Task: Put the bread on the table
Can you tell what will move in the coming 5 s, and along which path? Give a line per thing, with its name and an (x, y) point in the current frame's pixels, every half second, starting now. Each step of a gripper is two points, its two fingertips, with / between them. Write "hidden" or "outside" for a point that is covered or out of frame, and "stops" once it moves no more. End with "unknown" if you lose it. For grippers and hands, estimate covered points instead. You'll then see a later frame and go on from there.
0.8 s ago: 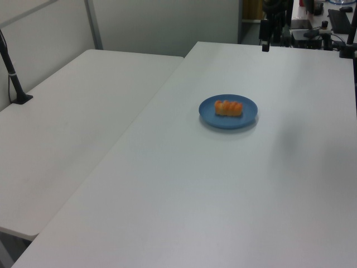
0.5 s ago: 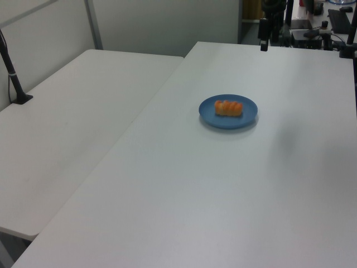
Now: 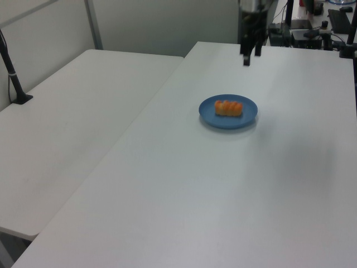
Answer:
golden bread loaf: (229, 109) (229, 109) (229, 109) (229, 108) (228, 99) (236, 75) (266, 63) (295, 81) (305, 103) (303, 115) (303, 119)
gripper: (256, 58)/(246, 67) (234, 87)/(225, 97) (230, 100)/(223, 112) (228, 107)/(225, 113) (226, 104)/(224, 106) (231, 75)/(230, 77) (266, 58)/(265, 59) (296, 84)/(296, 85) (304, 107)/(303, 108) (301, 118)/(300, 120) (301, 119)/(297, 127)

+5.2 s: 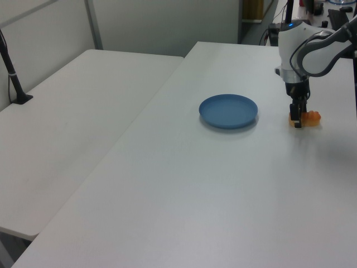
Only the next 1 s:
gripper: (303, 115)/(298, 128) (299, 101)/(293, 113) (278, 49)/(269, 57)

